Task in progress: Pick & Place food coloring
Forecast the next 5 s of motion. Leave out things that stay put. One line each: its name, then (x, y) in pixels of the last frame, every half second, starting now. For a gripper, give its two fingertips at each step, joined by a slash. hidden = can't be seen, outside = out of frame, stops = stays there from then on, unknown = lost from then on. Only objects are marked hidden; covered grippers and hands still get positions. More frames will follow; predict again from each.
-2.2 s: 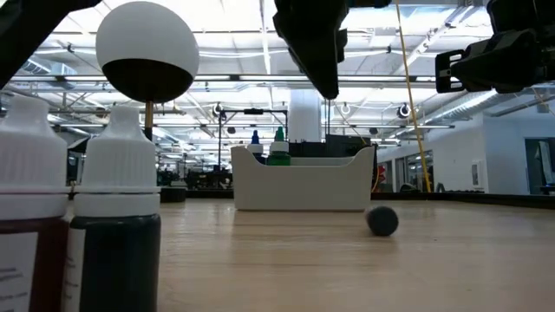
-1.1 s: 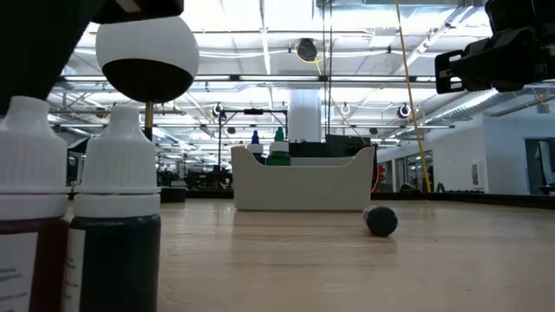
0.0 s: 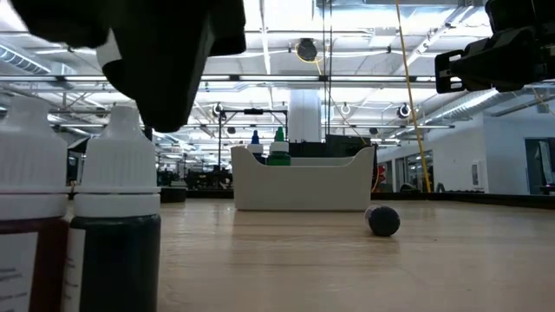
dark teal food coloring bottle: (114, 214) (114, 214) (112, 214) (108, 214) (115, 214) (189, 186) (319, 89) (324, 137) hidden hidden hidden
robot's left gripper: (161, 134)/(52, 47) (187, 178)/(72, 109) (185, 190)/(59, 138) (164, 183)/(88, 155) (152, 177)/(116, 166) (223, 166)/(209, 160) (327, 70)/(325, 69) (331, 127)/(331, 126) (328, 163)/(328, 163) (284, 29)/(282, 23) outside

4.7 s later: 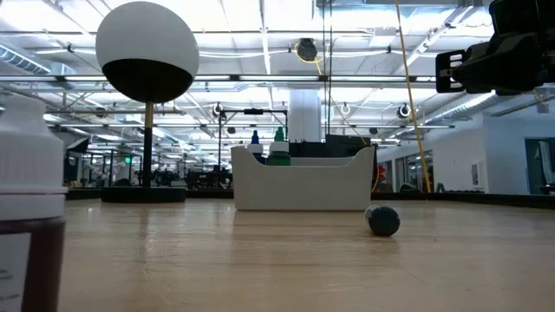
dark red food coloring bottle: (16, 215) (16, 215) (16, 215) (16, 215) (33, 215) (91, 193) (250, 107) (331, 107) hidden hidden hidden
robot's left gripper: outside outside (126, 87)/outside (85, 229)/outside (95, 224)/outside (51, 220)/outside (305, 52)/(299, 39) (332, 125)/(332, 125) (325, 169)/(325, 170) (330, 177)/(330, 178) (335, 180)/(335, 182)
robot's right gripper: (456, 76)/(456, 76) (456, 73)/(456, 73) (456, 74)/(456, 74) (456, 74)/(456, 74) (456, 74)/(456, 74) (456, 74)/(456, 74) (456, 74)/(456, 74) (436, 84)/(436, 84) (433, 72)/(433, 72) stops

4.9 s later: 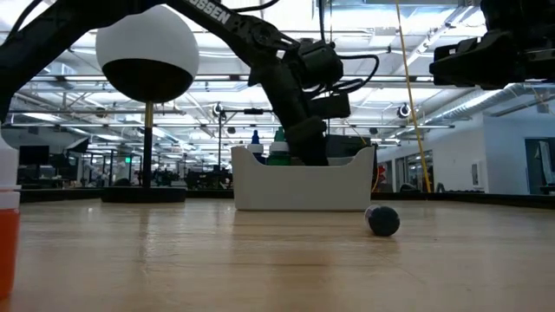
robot's left gripper: (333, 184)/(333, 185) (341, 135)/(344, 132) (256, 11)/outside outside (102, 104)/outside outside (85, 3)/outside (152, 29)/outside (111, 153)/outside (81, 158)/outside (98, 146)/outside

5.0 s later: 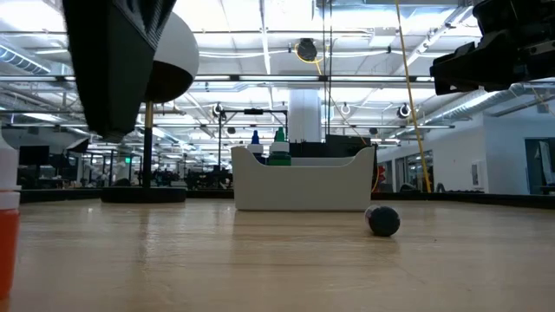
orange food coloring bottle: (2, 213) (3, 214) (4, 214) (5, 214) (7, 214) (8, 214) (12, 215) (15, 214) (101, 177) (312, 83) (343, 96)
robot's left gripper: (98, 146)/outside (68, 152)/outside (66, 249)/outside (107, 236)/outside (77, 156)/outside (57, 180)/outside (21, 187)/outside (11, 189)/outside (105, 182)/(61, 191) (336, 45)/(323, 48) (348, 94)/(347, 94)

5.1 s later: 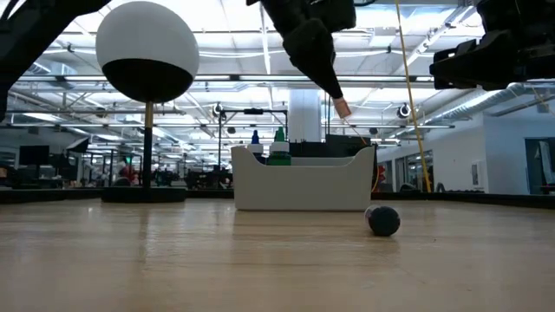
orange food coloring bottle: (340, 104) (339, 136) hidden hidden hidden hidden hidden hidden hidden hidden hidden
robot's left gripper: (344, 98)/(344, 97) (342, 126)/(343, 126) (332, 160)/(333, 160) (331, 177)/(332, 178) (340, 177)/(342, 178) (339, 103)/(342, 99) outside (167, 44)/(167, 43) (149, 101)/(148, 100) (148, 108)/(149, 106) (148, 108)/(148, 106)
robot's right gripper: (433, 72)/(433, 72) (433, 69)/(433, 69) (433, 69)/(433, 69) (433, 67)/(433, 67) (433, 67)/(433, 67) (433, 67)/(433, 67) (443, 56)/(443, 56) (444, 61)/(444, 61) (389, 64)/(389, 64) outside outside

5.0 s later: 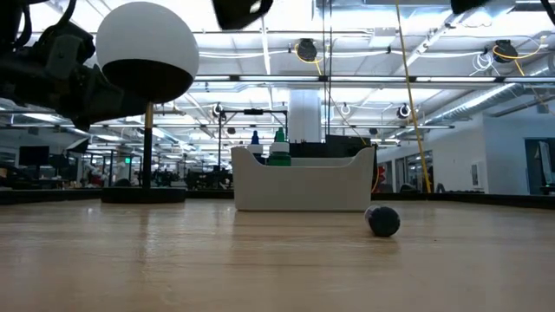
dark green food coloring bottle: hidden hidden hidden hidden hidden hidden hidden hidden (317, 105) (314, 132) (310, 160)
robot's left gripper: (148, 108)/(148, 106) (151, 110)/(152, 108) (152, 110)/(152, 108) (152, 110)/(152, 108) (152, 111)/(152, 109) (151, 114)/(151, 112) (151, 115)/(151, 113) (150, 116)/(150, 114) (152, 110)/(153, 110) (161, 104)/(161, 105) (167, 107)/(167, 107)
robot's right gripper: outside outside outside outside outside outside outside (262, 7)/(262, 10) (309, 110)/(310, 111) (305, 153)/(306, 153) (305, 160)/(306, 159)

